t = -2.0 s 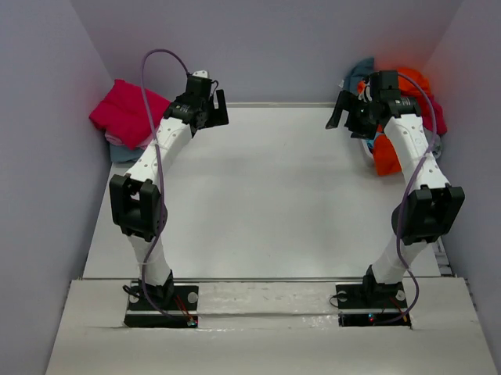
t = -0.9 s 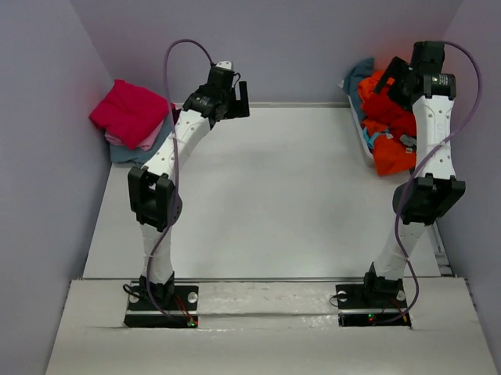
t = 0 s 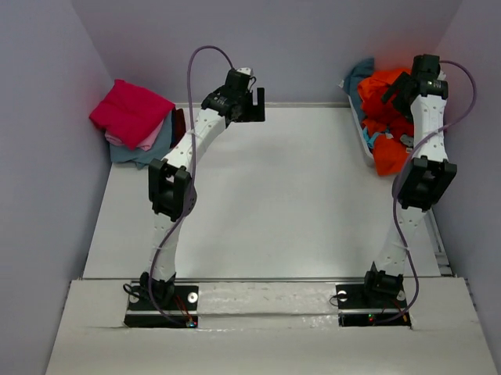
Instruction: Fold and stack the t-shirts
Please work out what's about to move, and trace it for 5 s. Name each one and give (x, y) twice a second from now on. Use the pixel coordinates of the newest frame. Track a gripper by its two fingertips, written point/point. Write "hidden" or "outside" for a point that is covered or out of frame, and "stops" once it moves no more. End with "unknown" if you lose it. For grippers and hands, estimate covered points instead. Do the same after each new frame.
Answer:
red t-shirt: (395, 117) (393, 118) (384, 122) (375, 139) (371, 145) (371, 145) (371, 145) (369, 144) (350, 144) (321, 145) (301, 158)
left gripper: (229, 121)/(263, 120) (230, 125)/(263, 125) (229, 130)/(263, 130) (228, 134)/(262, 134) (226, 140)/(261, 141) (223, 141)/(257, 141) (223, 141)/(257, 142) (222, 141)/(256, 143) (219, 141)/(254, 141) (208, 138)/(243, 133) (192, 138)/(229, 129)
right gripper: (384, 102)/(406, 118) (381, 115)/(387, 119) (369, 112)/(375, 115) (369, 109)/(374, 112) (355, 124)/(374, 135) (362, 122)/(379, 136) (365, 123)/(382, 138) (365, 133)/(371, 136) (343, 123)/(349, 125) (342, 114)/(347, 116) (302, 125)/(308, 127)

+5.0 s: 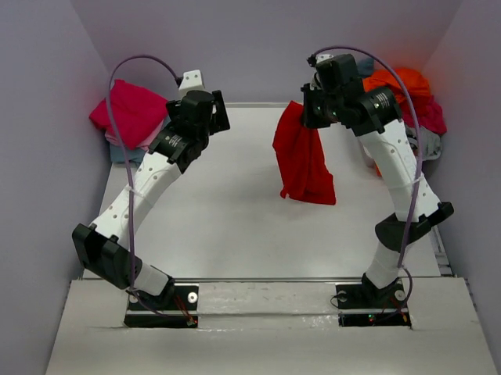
red t-shirt: (303, 158) (274, 165) (279, 186) (279, 189) (279, 189) (279, 189) (279, 189) (278, 189) (283, 177) (292, 164) (304, 163)
left gripper: (192, 138)/(229, 129) (192, 139)/(229, 130) (192, 142)/(229, 133) (201, 154)/(237, 148) (203, 184)/(238, 184) (209, 197)/(246, 200) (214, 194)/(251, 199) (214, 194)/(252, 199) (218, 192)/(254, 196) (231, 193)/(263, 197) (249, 196)/(277, 202)
right gripper: (304, 124)/(309, 126) (280, 141)/(287, 142) (272, 152)/(302, 146) (268, 178)/(302, 172) (282, 180)/(314, 180) (289, 205)/(317, 207) (288, 211)/(309, 211) (294, 211)/(300, 212) (295, 165)/(301, 166) (316, 125)/(321, 127) (342, 128)/(347, 130)

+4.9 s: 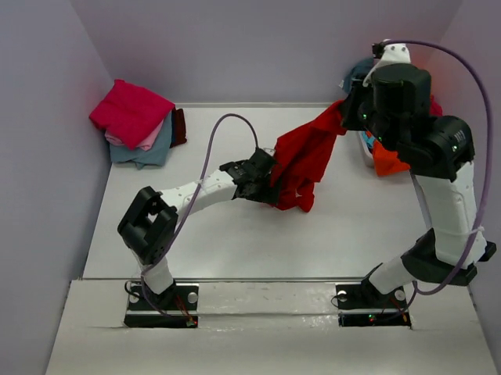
red t-shirt: (301, 161) (312, 170) (309, 170) (309, 172) (297, 163) (282, 161) (280, 172) (266, 169) (253, 169) (251, 170) (249, 170)
left gripper: (246, 198)/(276, 204) (258, 191)/(283, 197) (266, 182)/(282, 186) (272, 181)/(278, 183) (251, 153)/(255, 153) (222, 158)/(228, 157) (211, 168)/(217, 167) (208, 151)/(214, 150) (210, 145)/(215, 145) (211, 143)/(216, 142) (207, 137)/(219, 133)
right gripper: (342, 126)/(348, 128) (341, 134)/(347, 137) (341, 136)/(347, 138) (340, 140)/(345, 142) (337, 147)/(343, 149) (365, 141)/(370, 145) (380, 140)/(384, 144) (358, 138)/(363, 141) (327, 142)/(333, 143) (315, 131)/(321, 133) (304, 123)/(319, 126)

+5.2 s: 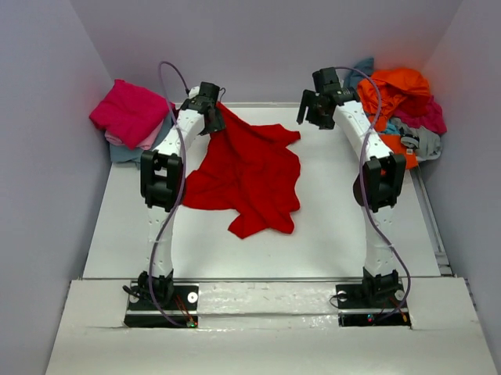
red t-shirt: (247, 172) (247, 173) (247, 172) (247, 174) (246, 175) (245, 177) (247, 184) (251, 189) (252, 191) (253, 191) (254, 194)
left gripper: (203, 135)/(223, 129) (204, 142)/(230, 137) (190, 140)/(221, 127) (192, 165)/(224, 154) (191, 166)/(223, 155) (188, 167)/(220, 155) (185, 174)/(218, 163) (188, 182)/(223, 175) (191, 202)/(227, 200) (196, 211)/(220, 211) (198, 216)/(205, 215)
right gripper: (299, 123)/(324, 129) (291, 150)/(318, 153) (291, 159)/(316, 162) (287, 179)/(307, 181) (281, 207)/(299, 206) (285, 218)/(298, 218) (295, 228)/(301, 228) (304, 233)/(310, 232) (306, 233)/(311, 232) stops

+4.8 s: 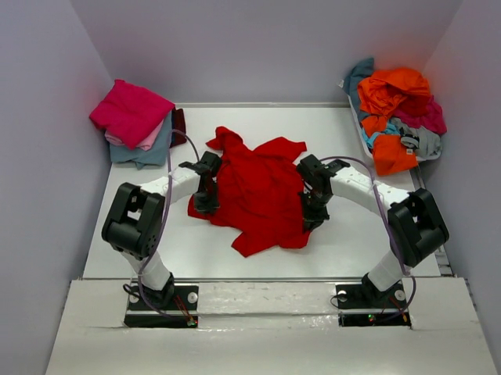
red t-shirt: (254, 192) (255, 197) (253, 202) (252, 206) stops
left gripper: (204, 213)/(211, 213) (190, 220)/(197, 219) (181, 230)/(189, 228) (166, 220)/(195, 209) (180, 185)/(211, 175) (186, 172)/(216, 162) (189, 166)/(219, 156) (192, 160)/(220, 152) (197, 158)/(213, 153) (201, 155)/(209, 153) (202, 153)/(209, 152)
right gripper: (305, 230)/(311, 230) (314, 230)/(319, 230) (315, 232)/(323, 234) (313, 219)/(331, 224) (301, 174)/(319, 180) (296, 165)/(311, 170) (293, 168)/(305, 172) (291, 169)/(300, 172) (294, 162)/(300, 163) (295, 157)/(300, 157) (295, 161)/(302, 163)

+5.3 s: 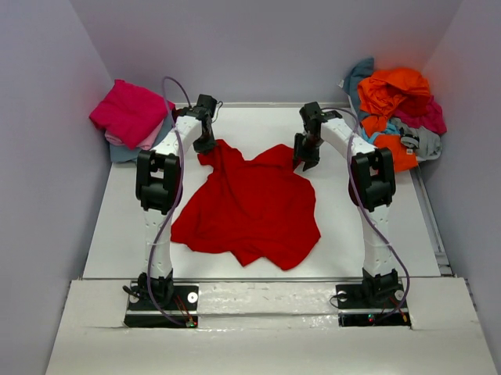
red t-shirt: (252, 207) (252, 207) (252, 207) (252, 207) (252, 207) (252, 207) (250, 203) (247, 197) stops
left gripper: (202, 153)/(208, 152) (202, 153)/(208, 152) (202, 153)/(208, 152) (201, 153)/(207, 152) (201, 153)/(207, 152) (200, 153)/(207, 151) (199, 143)/(205, 142) (200, 128)/(206, 126) (201, 139)/(208, 137) (199, 145)/(215, 142) (199, 141)/(224, 135)
right gripper: (294, 168)/(305, 170) (292, 159)/(302, 163) (292, 158)/(302, 161) (293, 162)/(301, 165) (295, 161)/(300, 163) (295, 152)/(300, 153) (295, 136)/(300, 137) (295, 124)/(299, 126) (290, 125)/(295, 127) (284, 111)/(292, 114) (274, 117)/(297, 123)

